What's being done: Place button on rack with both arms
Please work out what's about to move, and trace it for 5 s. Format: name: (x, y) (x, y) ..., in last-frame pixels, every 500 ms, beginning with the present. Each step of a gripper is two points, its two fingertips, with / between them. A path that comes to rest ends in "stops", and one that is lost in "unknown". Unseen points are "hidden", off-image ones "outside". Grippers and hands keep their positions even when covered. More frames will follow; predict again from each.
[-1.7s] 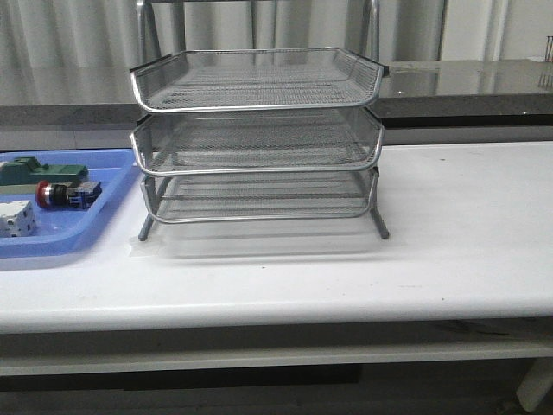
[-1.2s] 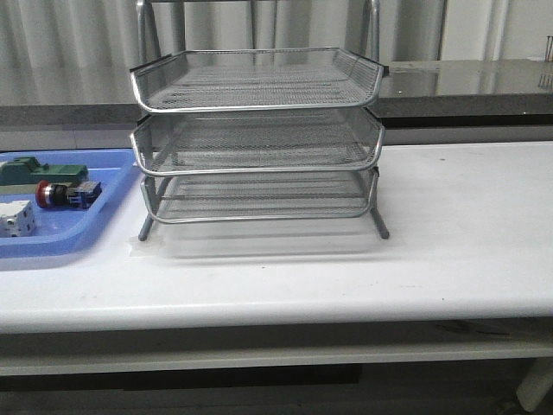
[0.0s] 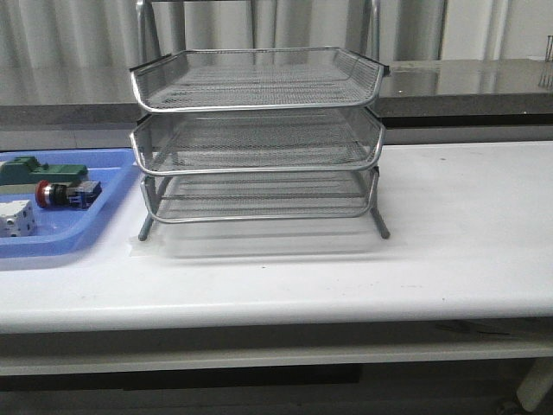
silver wire mesh tray: (257, 142) (257, 142) (257, 142) (257, 142) (257, 142) (257, 142) (257, 142) (256, 142) (255, 142) (252, 151) (250, 171)
robot's right gripper: outside outside outside (524, 67)/outside (447, 106)/(479, 140) (381, 124)/(402, 157) (346, 141)/(366, 172) (343, 156)/(353, 173) (339, 156)/(348, 171) (340, 183)/(349, 199) (363, 219)/(375, 238)

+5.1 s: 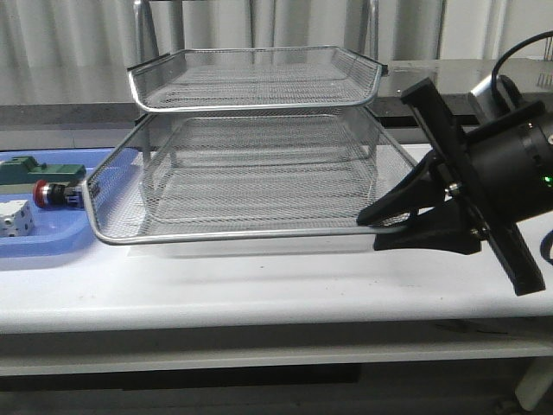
robot's right gripper: (369, 226)/(381, 245) (375, 232)/(388, 253) (375, 216)/(415, 260) (408, 208)/(454, 247) (528, 177)/outside outside outside stops

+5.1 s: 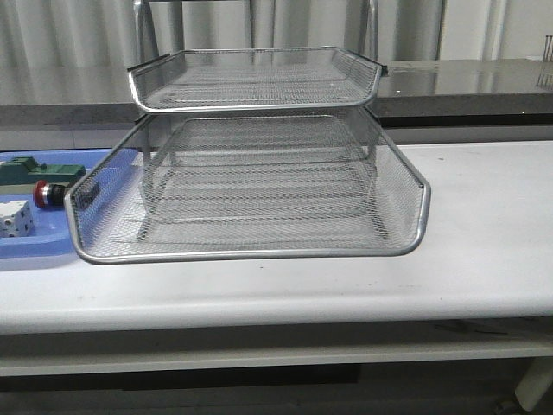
robot's left gripper: outside outside outside outside outside outside/(25, 97) (26, 120)/(48, 141) (40, 139)/(59, 161) (45, 130)/(64, 154) (67, 152)/(84, 175) (73, 175)/(88, 199)

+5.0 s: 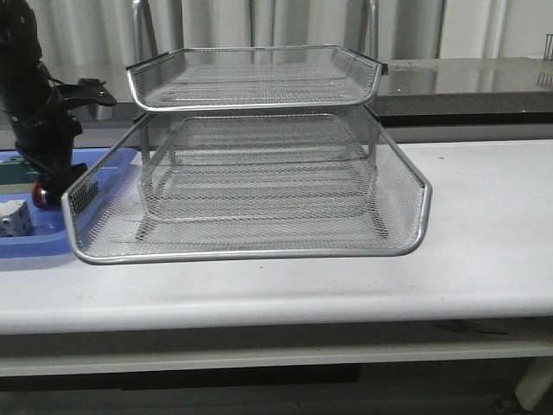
red push button switch: (68, 195) (68, 195) (63, 196) (58, 195) (56, 139) (42, 88) (20, 20) (59, 3) (200, 103) (237, 154) (244, 170)
robot's left gripper: (73, 175)/(88, 199) (74, 181)/(90, 205) (78, 188)/(86, 201) (73, 188)/(80, 200) (67, 134)/(76, 144) (48, 73)/(61, 82) outside/(10, 9) outside (226, 86)/(238, 95) (258, 131)/(270, 143) (258, 126)/(276, 143)

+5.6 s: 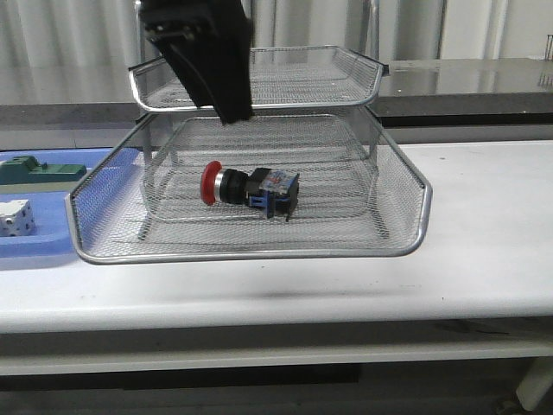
robot's left gripper: (223, 81)/(247, 92) outside outside outside outside stops
robot's right gripper: outside outside outside outside outside outside outside outside outside (438, 206)/(438, 206) (333, 318)/(333, 318)

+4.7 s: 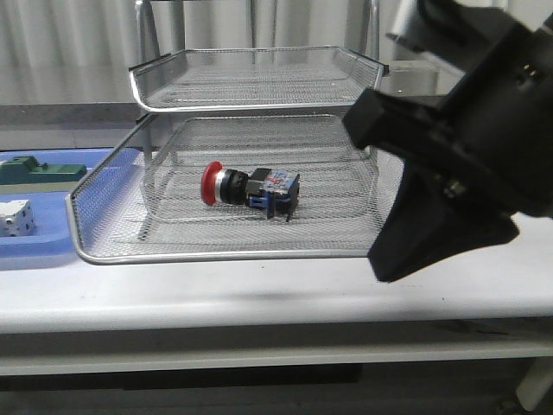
red push button switch: (251, 189) (251, 189) (255, 175) (258, 150) (259, 142) stops
silver wire mesh tray: (249, 186) (249, 186) (252, 174) (256, 154) (257, 146) stops
robot's right gripper: (385, 259)/(385, 259) (318, 334)/(318, 334) (278, 305)/(278, 305) (257, 243)/(257, 243) (283, 196)/(283, 196) (288, 201)/(288, 201) (412, 128)/(412, 128) outside outside outside outside

